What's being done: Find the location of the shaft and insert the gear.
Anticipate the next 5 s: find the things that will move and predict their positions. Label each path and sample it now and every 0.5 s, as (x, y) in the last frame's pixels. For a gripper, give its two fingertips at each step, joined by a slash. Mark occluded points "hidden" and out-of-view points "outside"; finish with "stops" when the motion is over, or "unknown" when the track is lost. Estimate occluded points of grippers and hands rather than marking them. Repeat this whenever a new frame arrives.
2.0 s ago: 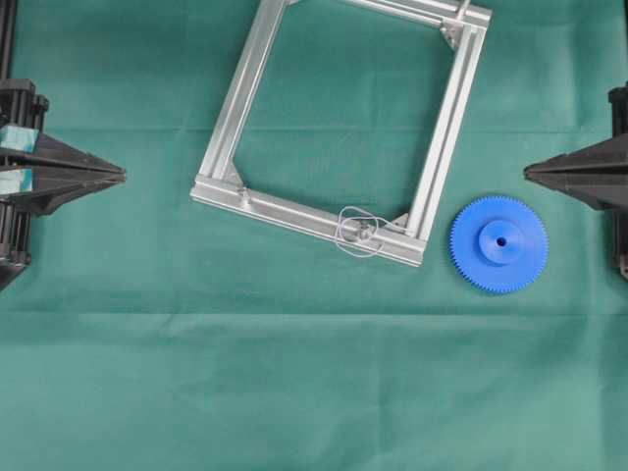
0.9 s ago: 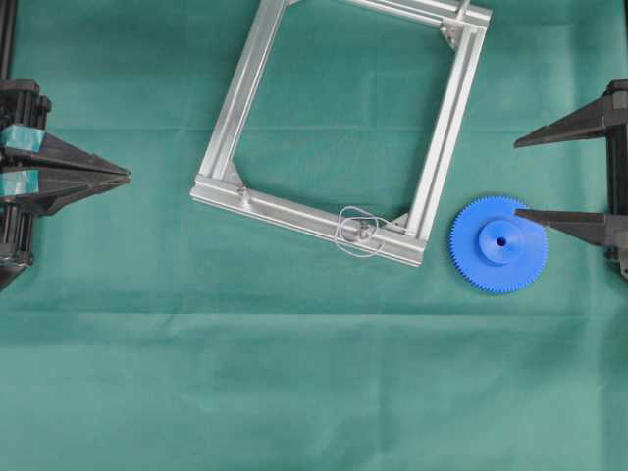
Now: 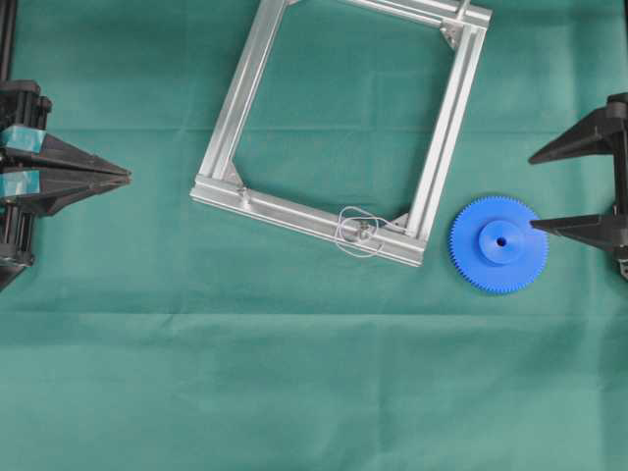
blue plastic gear: (498, 243) (498, 243) (498, 243) (498, 243) (498, 243) (498, 243) (498, 244) (496, 245) (495, 243) (493, 235) (486, 222)
robot's right gripper: (521, 231)/(523, 159) (537, 230)/(550, 166) (516, 242)/(533, 182) (499, 260)/(515, 202) (488, 268)/(503, 212) (483, 274)/(498, 219) (482, 276)/(498, 222) (477, 276)/(493, 223) (483, 270)/(497, 229) (477, 263)/(491, 219) (464, 247)/(479, 199)

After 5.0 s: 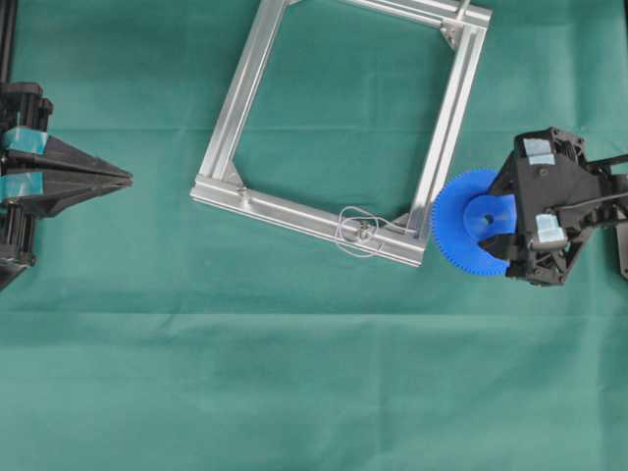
blue plastic gear: (486, 222) (444, 223) (406, 220) (391, 217) (381, 221) (361, 231) (353, 222) (360, 203) (367, 202) (369, 229) (368, 227)
robot's right gripper: (464, 247)/(479, 199) (425, 248)/(441, 200) (376, 244)/(392, 196) (367, 240)/(384, 192) (360, 246)/(376, 198) (335, 259)/(350, 210) (329, 250)/(342, 200) (345, 225)/(359, 175) (348, 227)/(363, 179) (349, 262)/(362, 212) (351, 249)/(363, 199)

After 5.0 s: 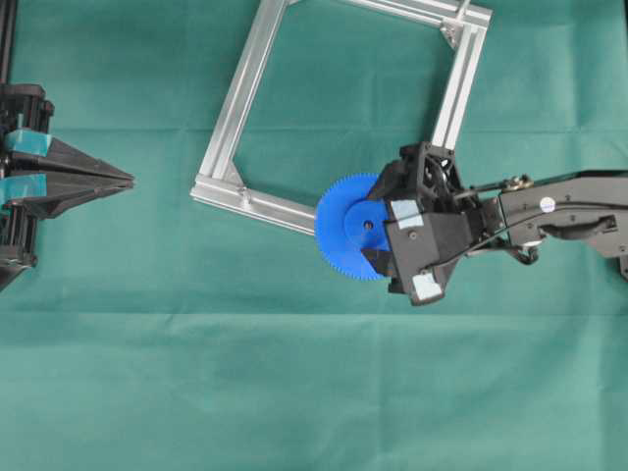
robot's right gripper: (351, 250)/(363, 200) (352, 244)/(364, 194) (351, 244)/(363, 194) (349, 244)/(363, 195) (346, 243)/(359, 193) (348, 242)/(361, 192) (348, 236)/(363, 187) (350, 238)/(364, 190) (348, 242)/(362, 196) (346, 247)/(359, 202) (346, 248)/(360, 202)

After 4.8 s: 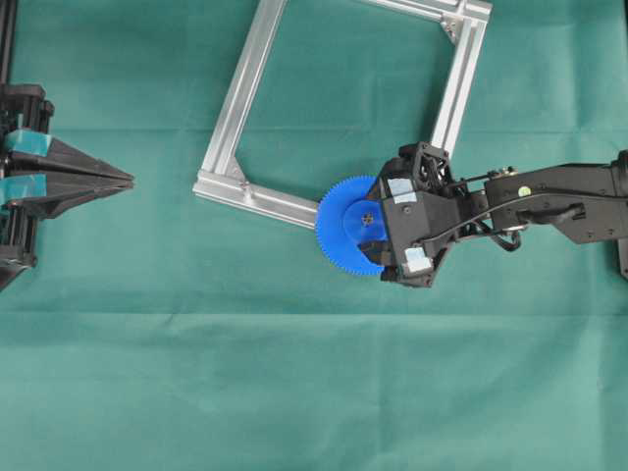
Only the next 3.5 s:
robot's right gripper: (346, 248)/(359, 202) (341, 250)/(357, 197) (347, 233)/(364, 175) (382, 226)/(397, 166) (429, 223)/(442, 162) (457, 226)/(467, 166) (470, 228)/(480, 168) (476, 230)/(485, 171)

